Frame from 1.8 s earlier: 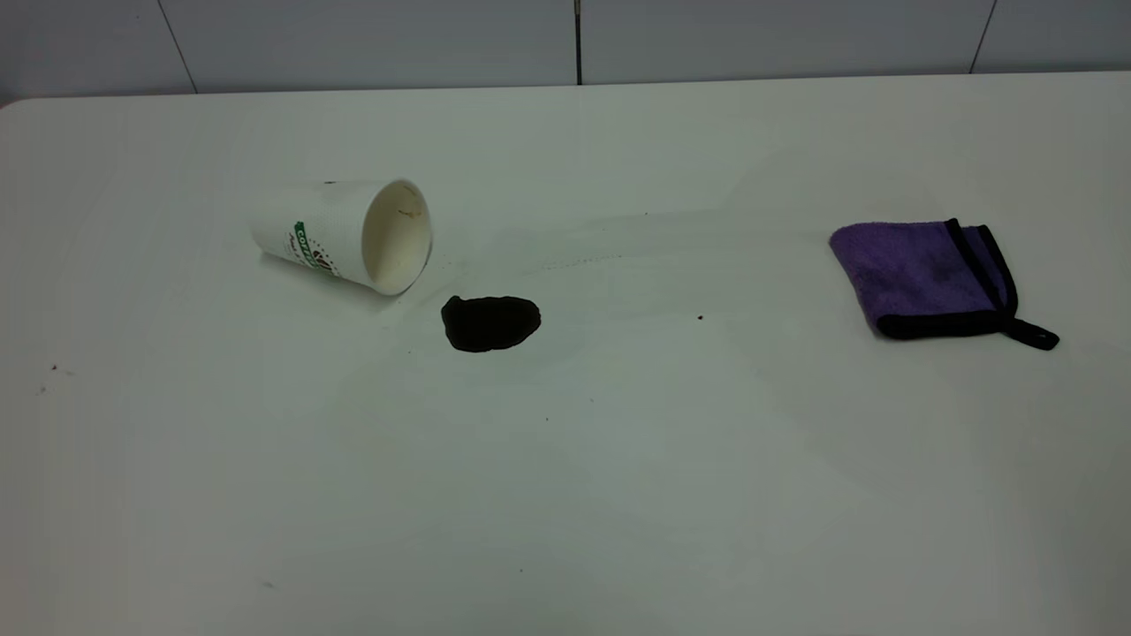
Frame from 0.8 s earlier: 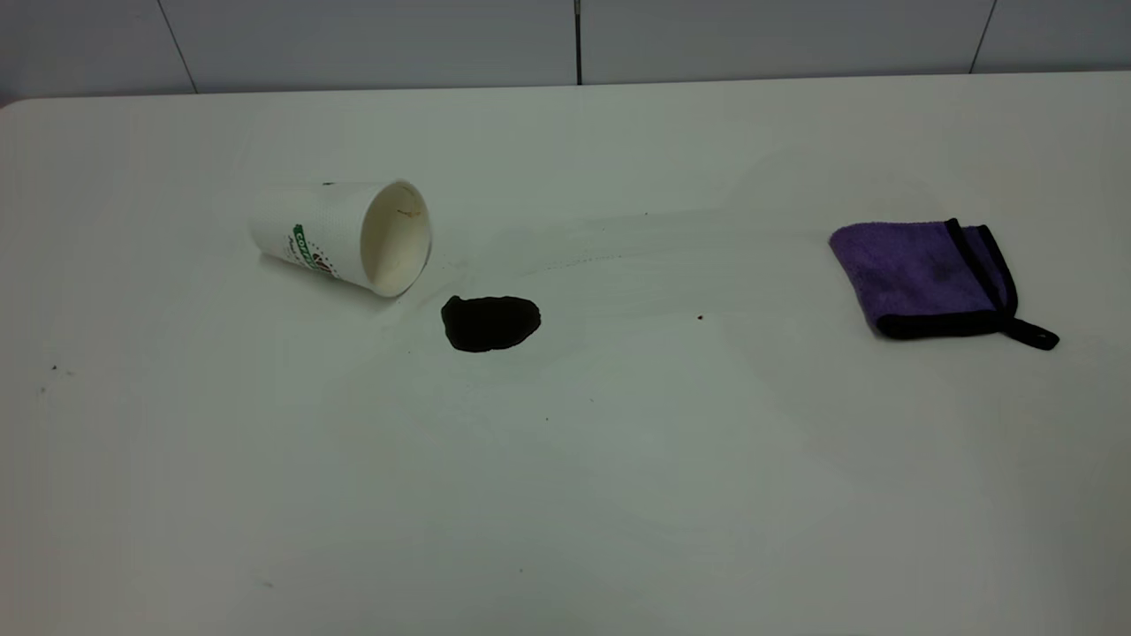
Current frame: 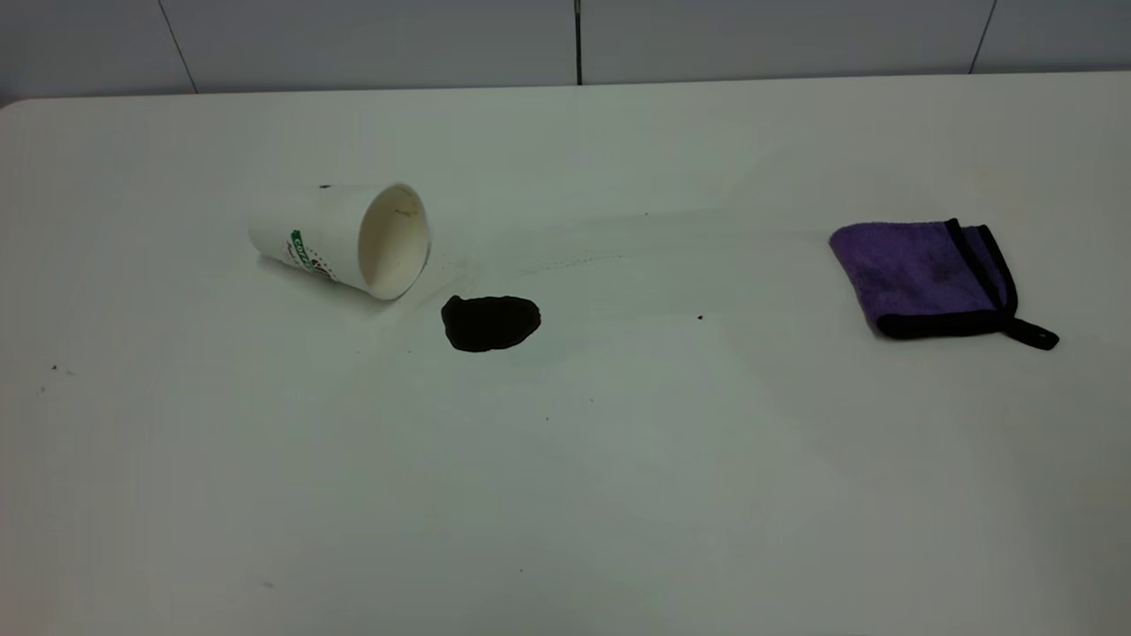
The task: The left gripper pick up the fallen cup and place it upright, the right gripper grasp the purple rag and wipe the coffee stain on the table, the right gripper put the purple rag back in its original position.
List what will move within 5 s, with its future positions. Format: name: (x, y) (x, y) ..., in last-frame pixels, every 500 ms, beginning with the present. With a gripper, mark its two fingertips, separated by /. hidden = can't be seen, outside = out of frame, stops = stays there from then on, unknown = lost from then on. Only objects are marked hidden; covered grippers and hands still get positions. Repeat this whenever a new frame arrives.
white paper cup: (343, 238) (343, 237) (342, 238) (341, 238) (324, 236) (322, 178) (341, 96) (362, 170) stops
robot's left gripper: outside outside (55, 27)/(161, 91) (311, 134)/(381, 194) (293, 181)/(342, 234) (319, 76)/(320, 77) (298, 63)/(299, 63) (326, 142)/(330, 142) (306, 112)/(361, 114) outside outside

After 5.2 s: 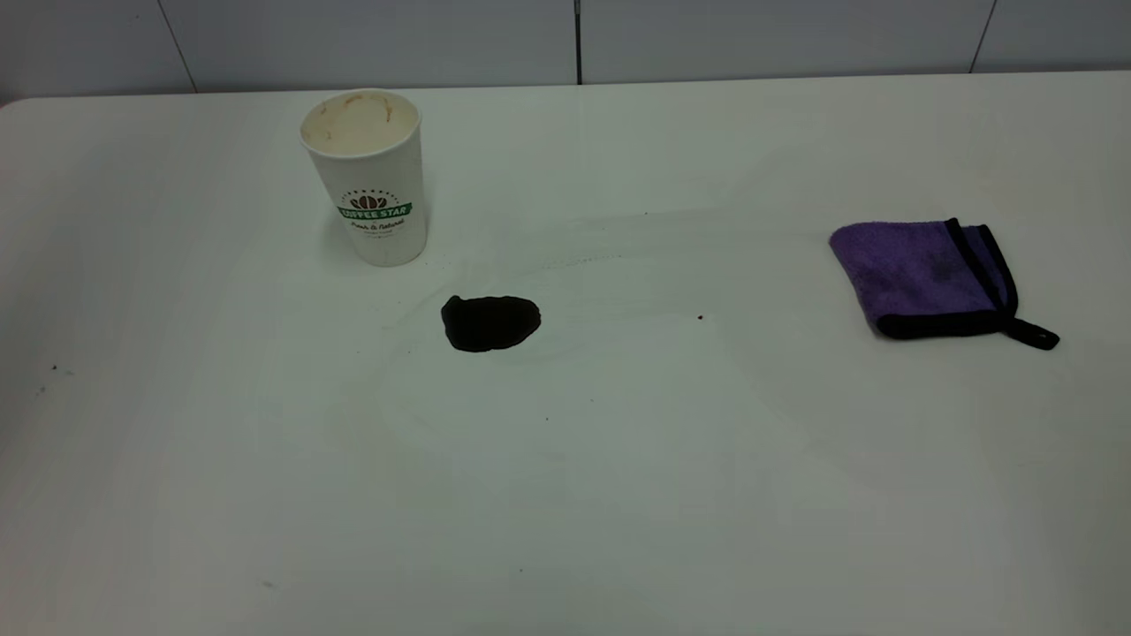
robot's right gripper: outside outside outside outside outside outside outside outside (959, 182)/(1054, 165) (891, 250)/(969, 231) (910, 282)/(954, 272)

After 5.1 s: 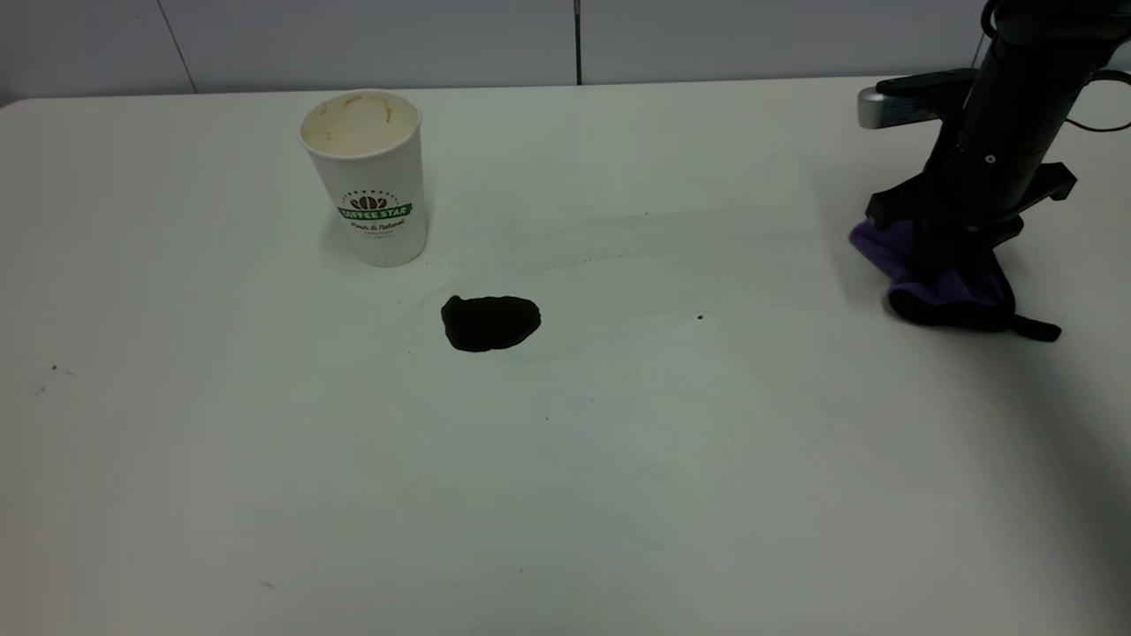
purple rag with black trim: (940, 274) (746, 266) (593, 261) (530, 287) (486, 311) (460, 318) (473, 321) (487, 325) (501, 328) (491, 311) (643, 253)
robot's right gripper: (919, 280)/(943, 275) (780, 271)/(786, 269) (566, 225)/(572, 224) (529, 261)/(535, 261) (482, 291)/(489, 291) (464, 295)/(471, 295) (506, 247)/(520, 248) (556, 262)/(572, 262) (500, 320)/(518, 319) (452, 290)/(472, 288) (629, 236)/(647, 237)

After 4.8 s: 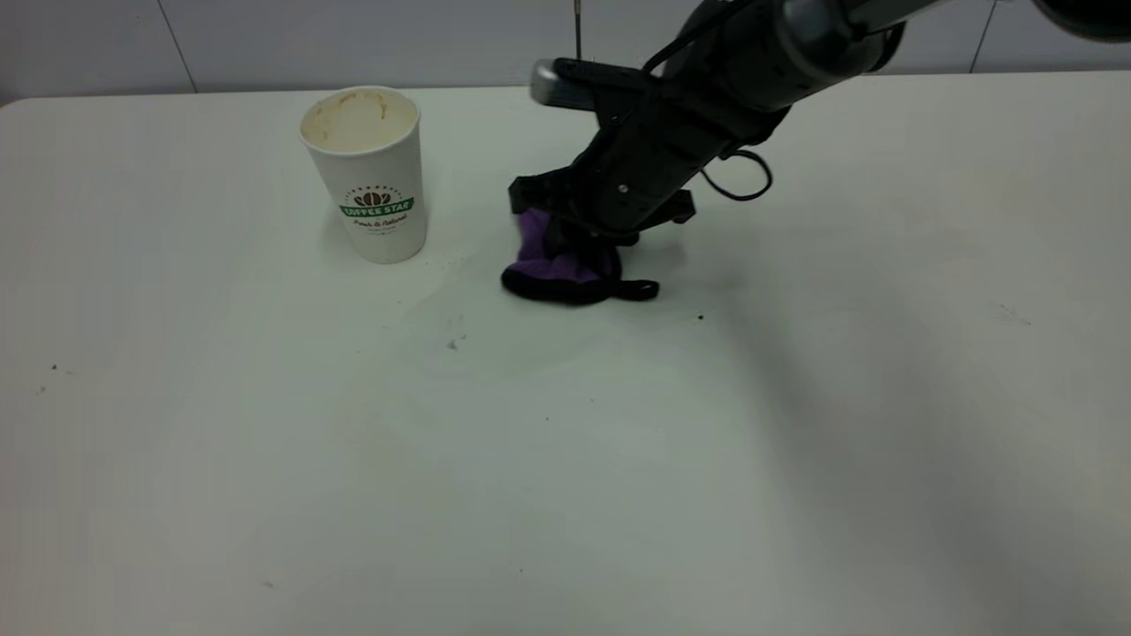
purple rag with black trim: (564, 260) (804, 239) (844, 242) (885, 246) (899, 247) stops
robot's right gripper: (568, 242)/(586, 243) (795, 242)/(817, 240) (888, 233)/(921, 227) (936, 42)/(1030, 17) outside outside outside outside outside outside outside

